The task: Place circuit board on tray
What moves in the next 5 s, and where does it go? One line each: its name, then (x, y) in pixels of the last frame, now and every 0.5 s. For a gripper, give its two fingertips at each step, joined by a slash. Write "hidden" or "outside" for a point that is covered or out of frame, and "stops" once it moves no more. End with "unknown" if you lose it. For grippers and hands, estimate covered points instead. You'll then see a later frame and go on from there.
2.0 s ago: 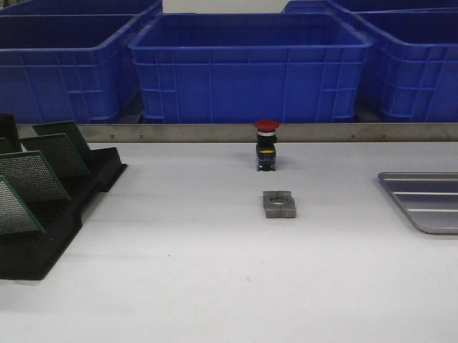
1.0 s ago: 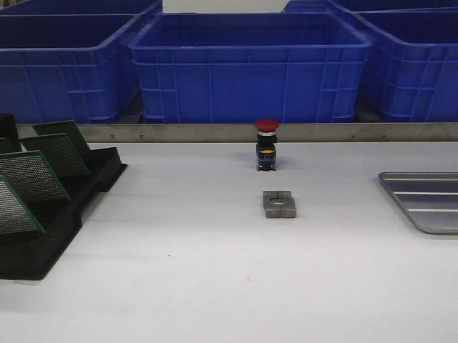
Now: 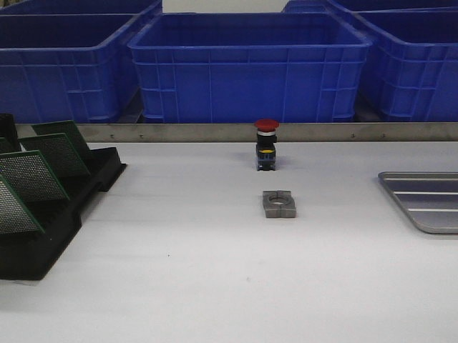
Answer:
green perforated circuit board: (10, 209) (10, 209) (10, 205) (9, 197) (9, 189) (14, 144) (116, 169) (170, 184) (177, 185) stops
robot's left gripper: outside outside outside outside outside outside (105, 175)/(104, 176) (167, 197)/(166, 198) stops
robot's right gripper: outside outside outside outside outside outside outside outside outside (419, 145)/outside (205, 234)/(256, 188)

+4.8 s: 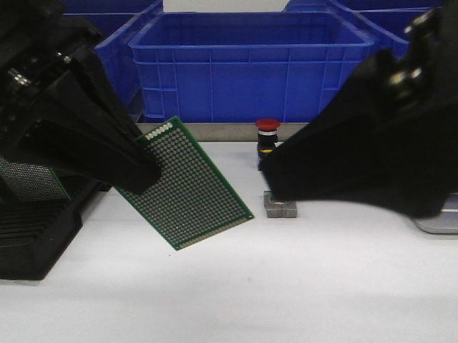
green perforated circuit board: (177, 184) (180, 180) (183, 177) (289, 170) hidden hidden (453, 177) (448, 190) stops
robot's left gripper: (169, 195)/(168, 196) (169, 195)/(168, 196) (174, 180)/(170, 192) (160, 95)/(162, 142) (157, 88)/(161, 133) (157, 88)/(162, 132) (157, 88)/(162, 132) (157, 88)/(162, 132) (110, 96)/(121, 127) (36, 120)/(37, 158) (41, 159)/(42, 196)
robot's right gripper: (265, 190)/(316, 156) (150, 218)/(204, 178) (176, 212)/(180, 209) (279, 200)/(280, 199) outside outside outside outside outside outside outside

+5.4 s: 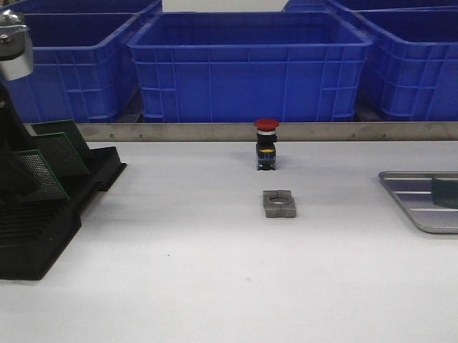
green perforated circuit board: (29, 176) (25, 162) (29, 151) (66, 146) (104, 142) (134, 139) (135, 141) (141, 140) (229, 133) (363, 140) (446, 172)
robot's left gripper: (53, 167)/(54, 195) (51, 179)/(51, 182) (33, 140)/(33, 141) (102, 137)/(102, 138) (149, 134)/(149, 135) (152, 132)/(151, 133) (154, 133)/(154, 134) (154, 131)/(153, 134) (156, 79)/(160, 119) (151, 63)/(157, 103) (151, 63)/(157, 103)
robot's right gripper: outside outside outside (399, 61)/(450, 56) (274, 98)/(314, 77) (161, 167)/(205, 131) (152, 185)/(194, 149) (169, 178)/(176, 171) (218, 175)/(218, 174) (402, 164)/(402, 164) outside

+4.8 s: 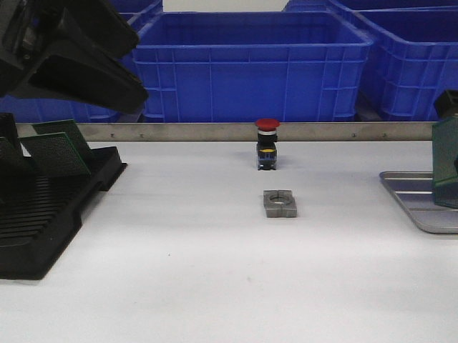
green perforated circuit board: (448, 152) (444, 204) stops
robot's left gripper: (151, 63)/(157, 103) (151, 63)/(157, 103) (144, 50)/(158, 82) outside outside outside outside outside outside outside outside

